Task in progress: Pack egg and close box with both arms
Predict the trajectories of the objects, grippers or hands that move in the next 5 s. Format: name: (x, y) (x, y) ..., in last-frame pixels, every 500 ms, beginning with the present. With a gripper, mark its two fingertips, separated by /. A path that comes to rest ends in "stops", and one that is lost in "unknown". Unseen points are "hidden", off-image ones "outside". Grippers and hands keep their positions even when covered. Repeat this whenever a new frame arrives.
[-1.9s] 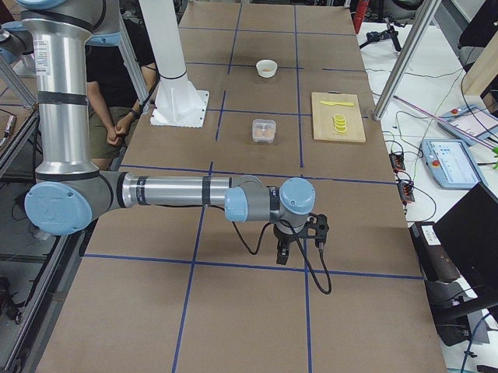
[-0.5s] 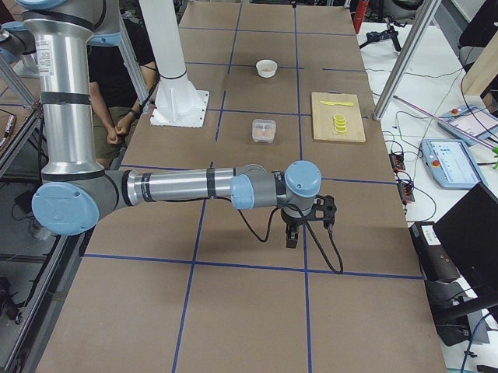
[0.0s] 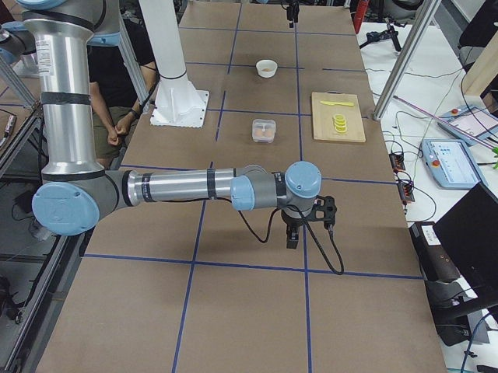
left gripper: (291, 28)/(292, 26) (278, 44)/(279, 42) (270, 56)/(271, 54) (268, 62)/(269, 60) (268, 66)/(269, 63) (268, 69)/(269, 67) (267, 70)/(268, 68) (266, 71)/(267, 69) (265, 71)/(265, 69) (266, 67)/(267, 64) (268, 63)/(268, 60)

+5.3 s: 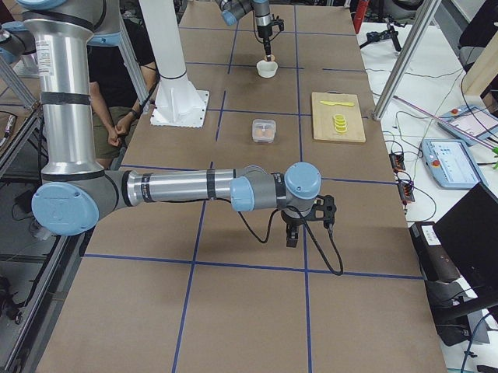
brown egg: (270, 58) (271, 77) (272, 97) (272, 116) (270, 125) (268, 133) hidden hidden hidden (268, 133) (268, 133)
left gripper: (268, 61)/(269, 58) (269, 80)/(269, 76) (269, 99)/(270, 95) (269, 118)/(270, 114) (269, 117)/(271, 113) (270, 113)/(273, 110) (281, 87)/(284, 83) (291, 61)/(295, 56) (301, 40)/(304, 35) (302, 29)/(307, 23) (301, 19)/(305, 15)
right gripper: (291, 247)/(292, 242) (291, 246)/(292, 242) (292, 246)/(292, 241) (292, 245)/(293, 240) (293, 242)/(293, 237) (293, 236)/(293, 232) (285, 200)/(286, 196) (276, 167)/(277, 163) (262, 142)/(263, 139) (260, 118)/(261, 115) (272, 116)/(273, 113)

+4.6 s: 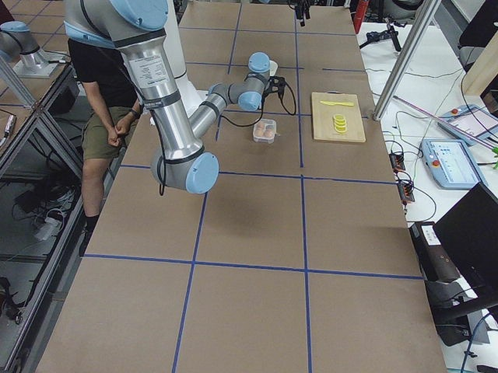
left gripper: (302, 26)/(307, 20) (300, 16)/(304, 13) (300, 10)/(302, 9) outside outside outside outside outside outside outside outside
right gripper: (259, 111)/(260, 108) (277, 118)/(278, 115) (289, 141)/(290, 138) (290, 194)/(291, 190) (290, 246)/(292, 242) (284, 260)/(285, 255) (277, 269)/(278, 264) (271, 277)/(272, 272) stops

